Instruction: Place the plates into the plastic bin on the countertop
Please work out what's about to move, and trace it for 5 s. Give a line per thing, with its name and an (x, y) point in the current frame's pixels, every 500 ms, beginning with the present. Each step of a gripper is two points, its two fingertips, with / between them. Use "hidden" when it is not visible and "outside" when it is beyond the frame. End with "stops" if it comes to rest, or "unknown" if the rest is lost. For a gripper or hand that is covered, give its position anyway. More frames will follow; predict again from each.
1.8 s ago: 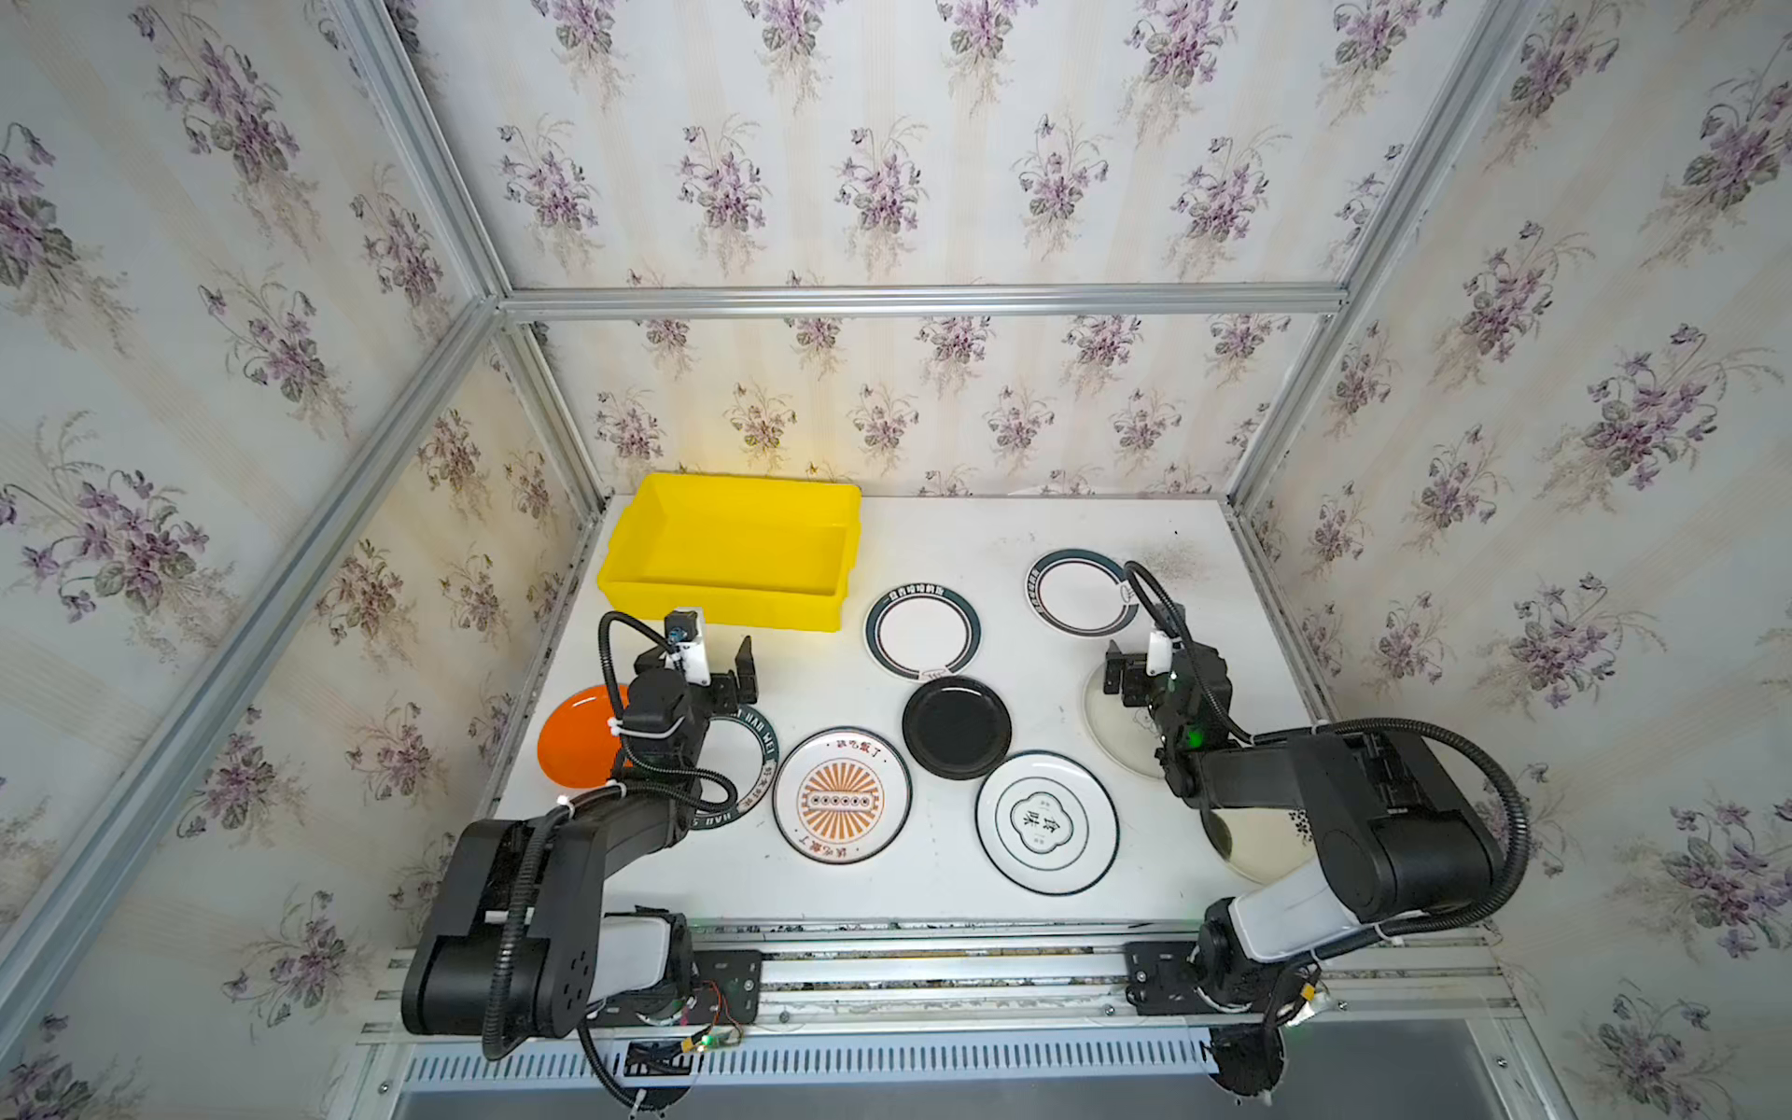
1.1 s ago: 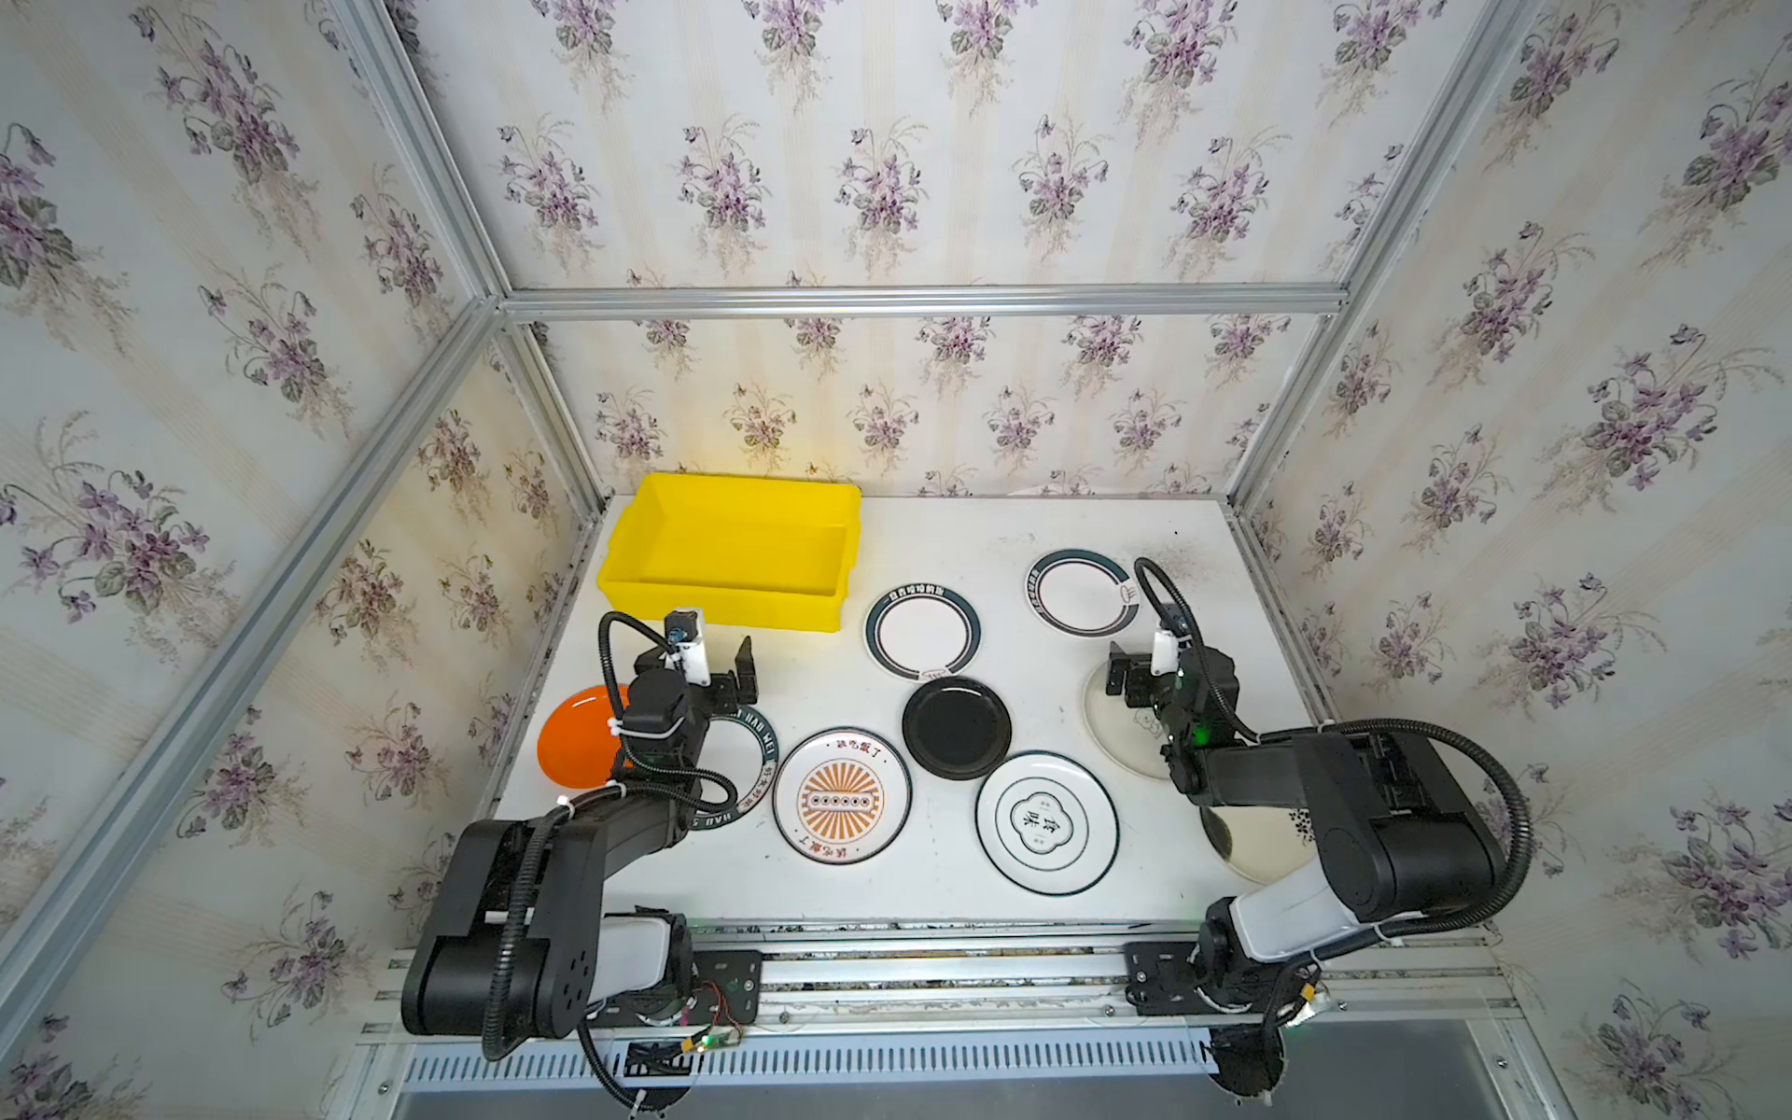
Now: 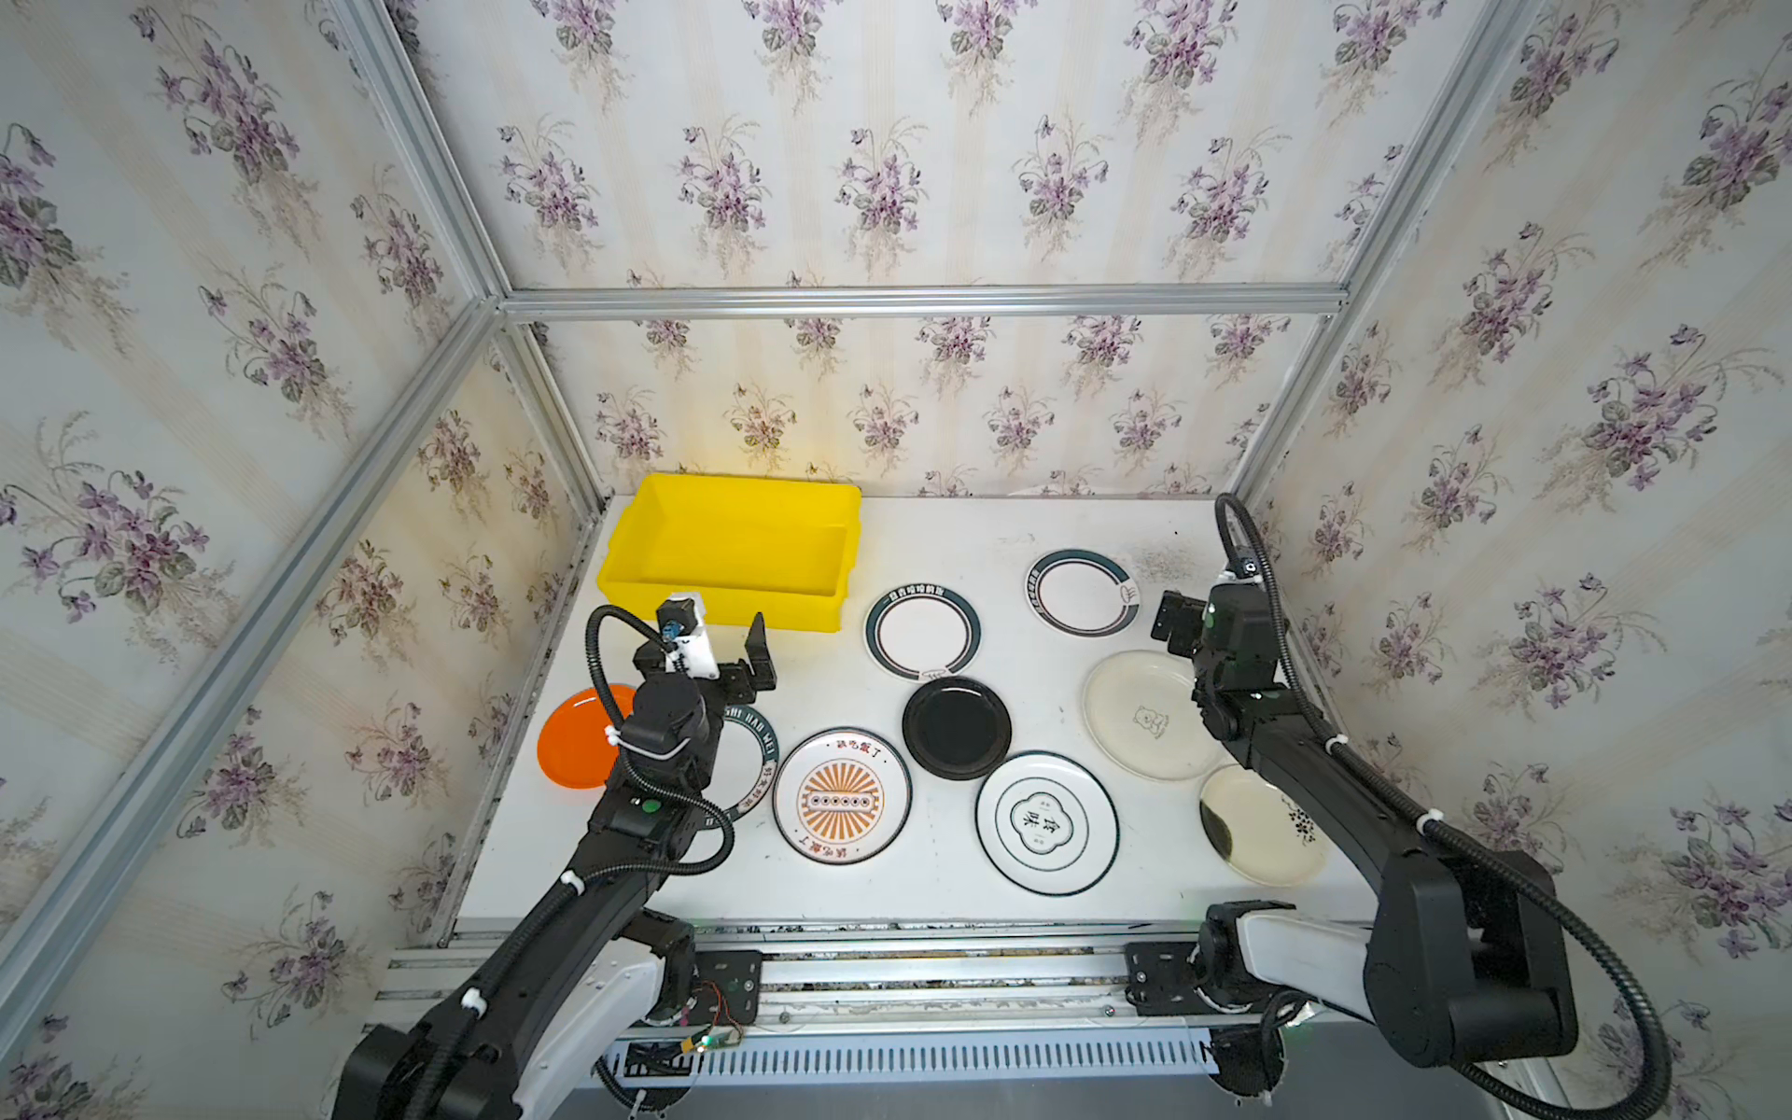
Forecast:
large cream plate: (1156, 714) (1156, 714) (1156, 714) (1156, 714) (1156, 714) (1154, 714) (1145, 712) (1131, 690) (1121, 680) (1120, 666) (1108, 669)
robot's left gripper: (681, 621)/(759, 616) (745, 666)/(822, 671) (779, 693)/(850, 709) (783, 693)/(853, 711) (784, 695)/(854, 713) (784, 695)/(854, 712) (784, 697)/(855, 714) (785, 699)/(855, 716) (785, 701)/(855, 717) (780, 695)/(851, 708) (809, 678)/(877, 692)
robot's right gripper: (1176, 595)/(1253, 613) (1214, 686)/(1293, 715) (1190, 724)/(1261, 760) (1162, 715)/(1221, 748) (1172, 710)/(1232, 740) (1174, 689)/(1231, 716) (1177, 695)/(1225, 716) (1186, 706)/(1194, 709) (1184, 702)/(1189, 705) (1187, 695)/(1191, 697) (1173, 698)/(1177, 701)

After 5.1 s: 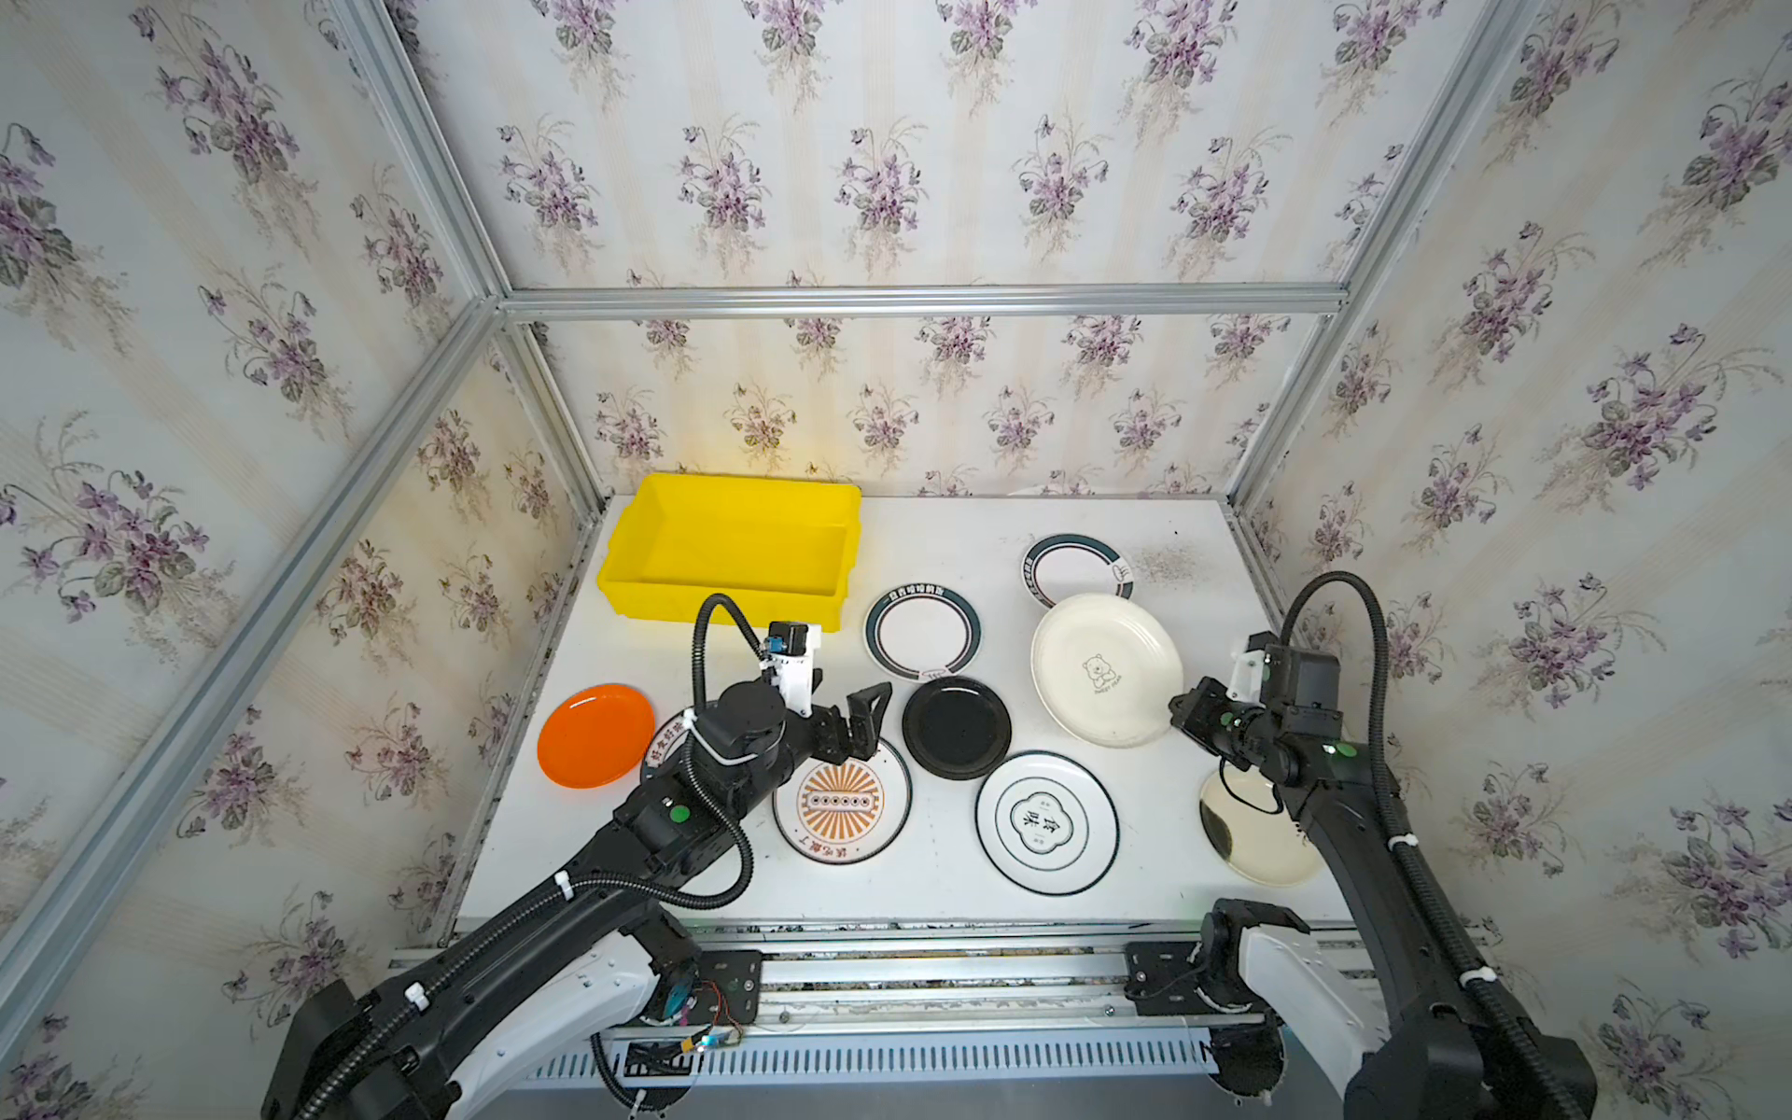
large cream plate: (1106, 669) (1067, 679) (1029, 688) (1002, 688) (992, 688) (989, 675) (944, 596) (827, 527) (773, 522) (765, 541) (766, 556)
robot's left gripper: (823, 673)/(889, 687) (896, 665)/(953, 679) (930, 667)/(974, 679) (941, 670)/(959, 675) (926, 666)/(931, 667) (923, 658)/(929, 659) (892, 592)/(898, 591) (761, 531)/(768, 528) (716, 530)/(724, 527) (720, 532)/(732, 529) (724, 531)/(749, 525)
robot's right gripper: (1172, 702)/(1176, 705) (1142, 720)/(1145, 722) (1085, 709)/(1089, 711) (1066, 703)/(1070, 704) (1053, 695)/(1058, 697) (1042, 681)/(1081, 692) (1068, 683)/(1113, 691) (1109, 715)/(1161, 724) (1122, 712)/(1178, 724) (1112, 711)/(1165, 724) (1120, 723)/(1172, 739)

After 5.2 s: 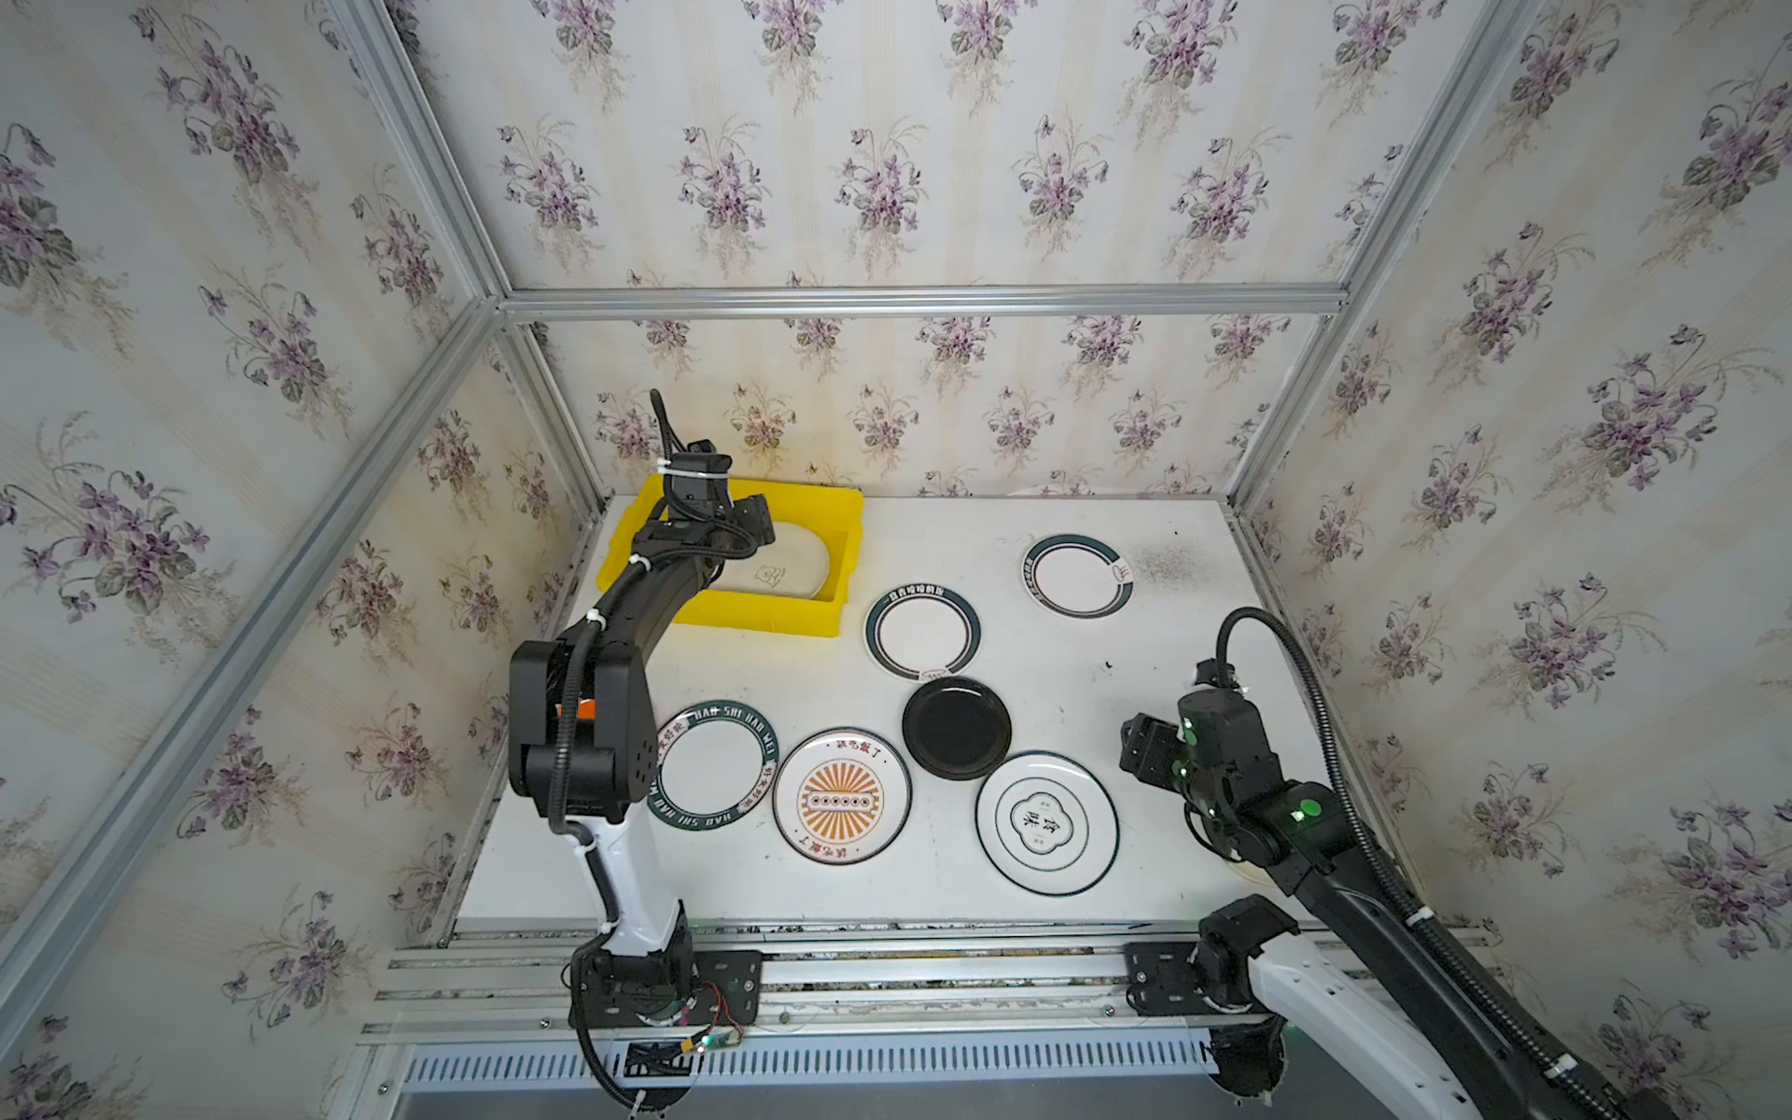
small cream plate with dark patch: (1263, 823) (1263, 823) (1263, 823) (1263, 823) (1263, 823) (1263, 823) (1247, 815) (1225, 800) (1204, 784) (1181, 755) (1170, 728)
robot's left gripper: (713, 526)/(763, 515) (768, 558)/(834, 549) (803, 614)/(870, 611) (827, 676)/(891, 687) stops
robot's right gripper: (1123, 727)/(1176, 744) (1160, 738)/(1215, 765) (1175, 768)/(1225, 805) (1176, 766)/(1225, 803) (1179, 773)/(1232, 809) (1166, 766)/(1216, 802) (1154, 758)/(1202, 794) (1142, 744)/(1189, 778) (1130, 727)/(1175, 759) (1118, 704)/(1159, 734) (1101, 677)/(1138, 706)

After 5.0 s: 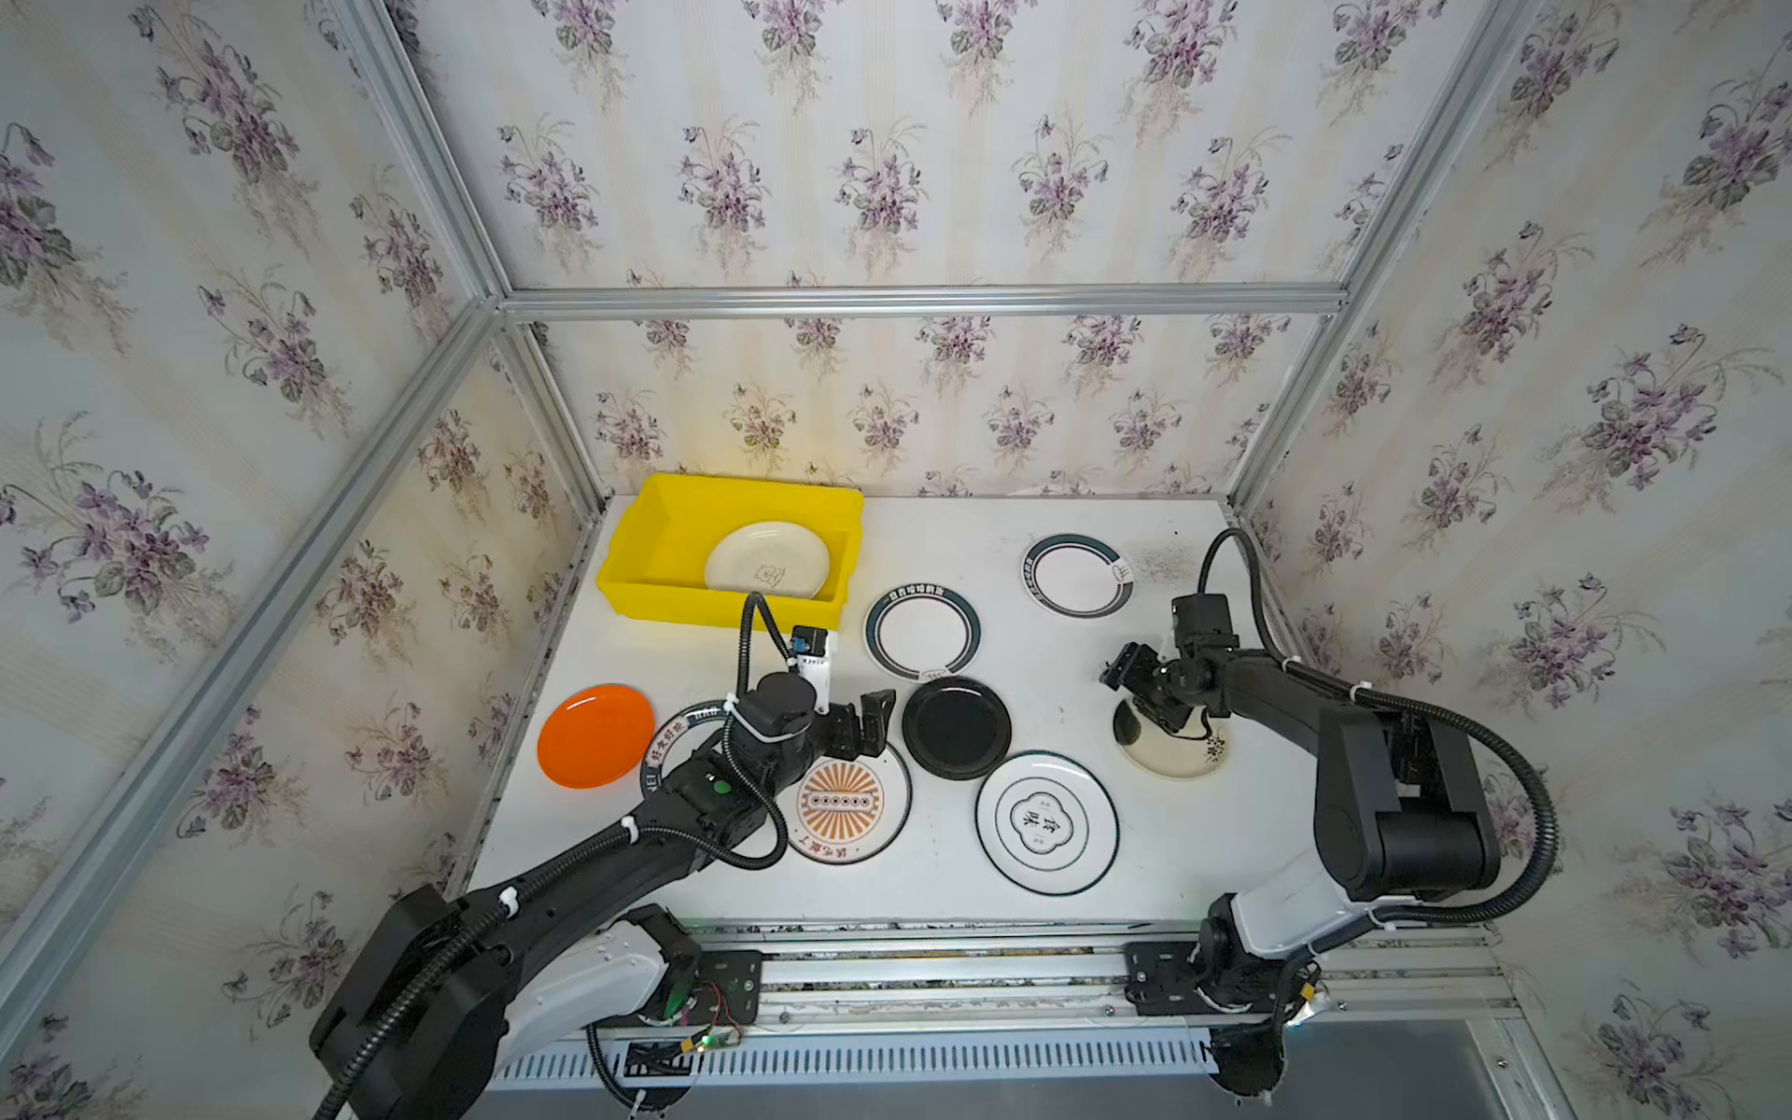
small cream plate with dark patch: (1170, 728) (1165, 728) (1165, 728) (1163, 726) (1157, 720) (1149, 715) (1148, 714) (1135, 684) (1088, 675) (1039, 676) (1029, 672)
robot's left gripper: (829, 685)/(893, 695) (826, 683)/(891, 692) (827, 685)/(891, 694) (839, 690)/(900, 701) (836, 687)/(898, 697) (830, 687)/(893, 696) (833, 686)/(896, 697) (844, 687)/(905, 701) (876, 682)/(932, 694) (918, 668)/(967, 678) (960, 666)/(982, 671)
robot's right gripper: (1101, 677)/(1138, 706) (1113, 652)/(1156, 677) (1175, 716)/(1227, 749) (1168, 754)/(1208, 796) (1175, 748)/(1192, 772) (1185, 748)/(1188, 752) (1190, 749)/(1193, 753) (1187, 713)/(1190, 716) (1131, 696)/(1135, 699) (1087, 690)/(1090, 692) (1078, 687)/(1081, 688)

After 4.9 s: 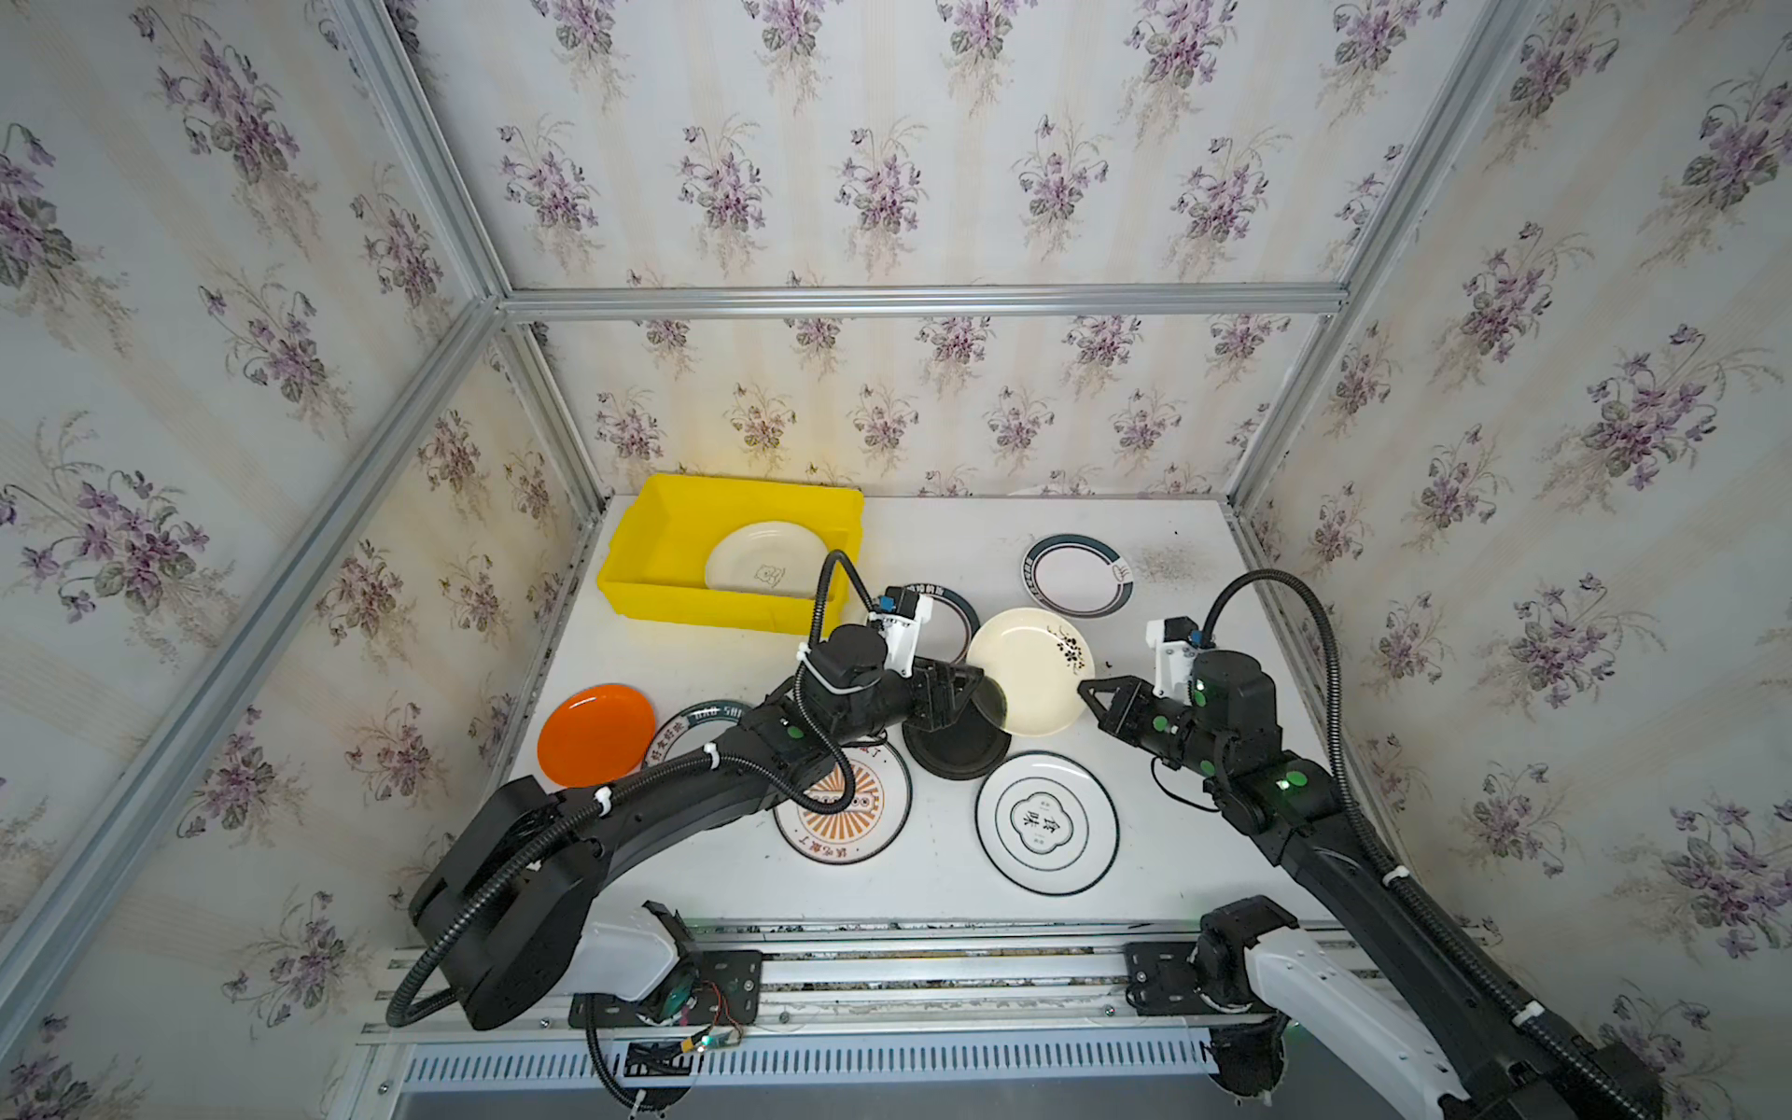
small cream plate with dark patch: (1030, 672) (1025, 672) (1031, 670) (1002, 632) (943, 562) (853, 495) (783, 489) (766, 525) (760, 555) stops
robot's left gripper: (951, 668)/(982, 675) (976, 669)/(986, 671) (983, 666)/(987, 666) (978, 646)/(981, 646) (927, 579)/(930, 579) (813, 481)/(817, 480) (728, 494)/(731, 493) (730, 528)/(734, 525) (730, 541)/(739, 539) (724, 537)/(761, 528) (748, 535)/(815, 522)
robot's right gripper: (1080, 686)/(1083, 688) (1077, 687)/(1080, 689) (1066, 683)/(1090, 694) (1073, 693)/(1103, 705) (1078, 720)/(1110, 732) (1068, 728)/(1100, 741) (1070, 729)/(1105, 742) (1068, 729)/(1104, 743) (1068, 729)/(1105, 742) stops

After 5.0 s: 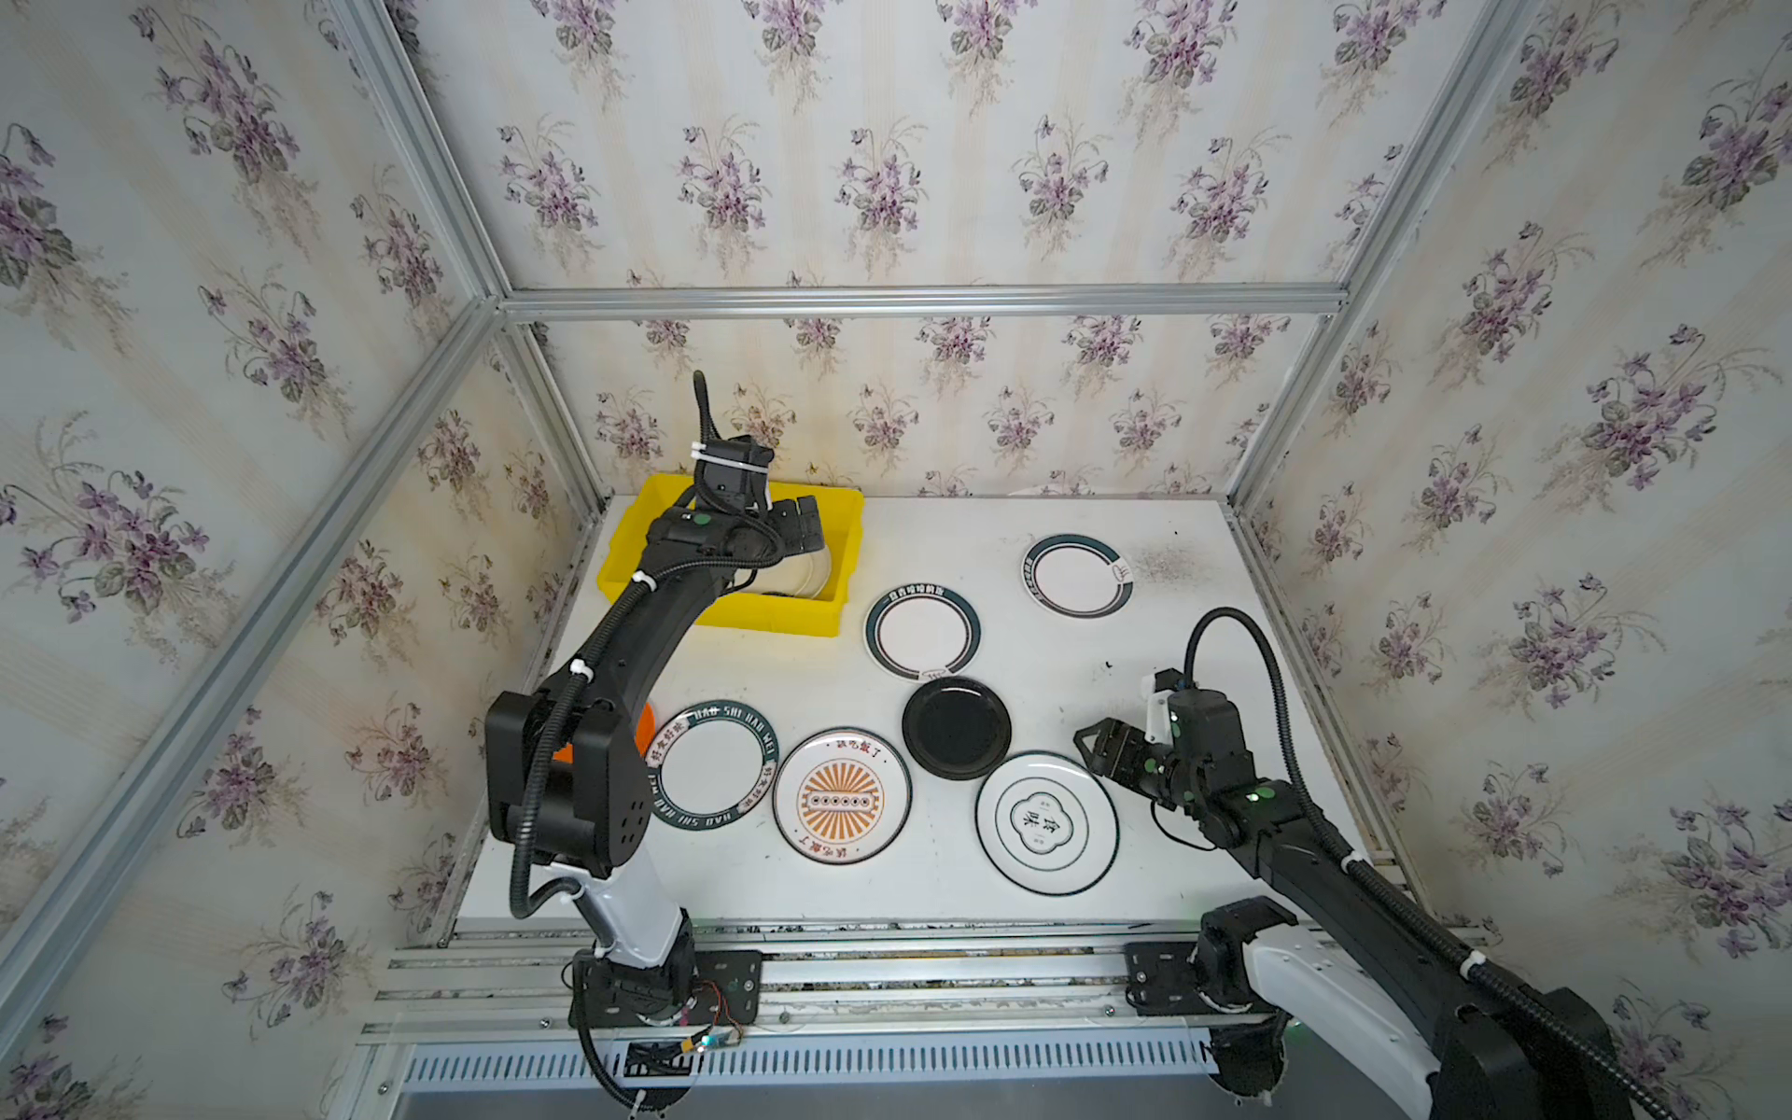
white plate with thin black outline: (1047, 823) (1047, 823) (1047, 823) (1047, 823) (1045, 825) (1044, 826) (1044, 826) (1047, 826) (1060, 821) (1073, 805) (1075, 778)
robot's left gripper: (748, 535)/(815, 522) (746, 584)/(817, 571) (741, 643)/(808, 634) (775, 656)/(833, 648) (812, 669)/(861, 670) (813, 673)/(863, 674) (820, 677)/(869, 678) (822, 679)/(870, 680) stops
robot's right gripper: (1075, 736)/(1113, 754) (1090, 768)/(1127, 789) (1096, 788)/(1133, 812) (1095, 790)/(1129, 812) (1089, 801)/(1115, 816) (1096, 812)/(1121, 824) (1102, 822)/(1122, 832) (1105, 817)/(1121, 825) (1122, 814)/(1138, 823) (1131, 819)/(1139, 825) (1138, 823)/(1141, 825)

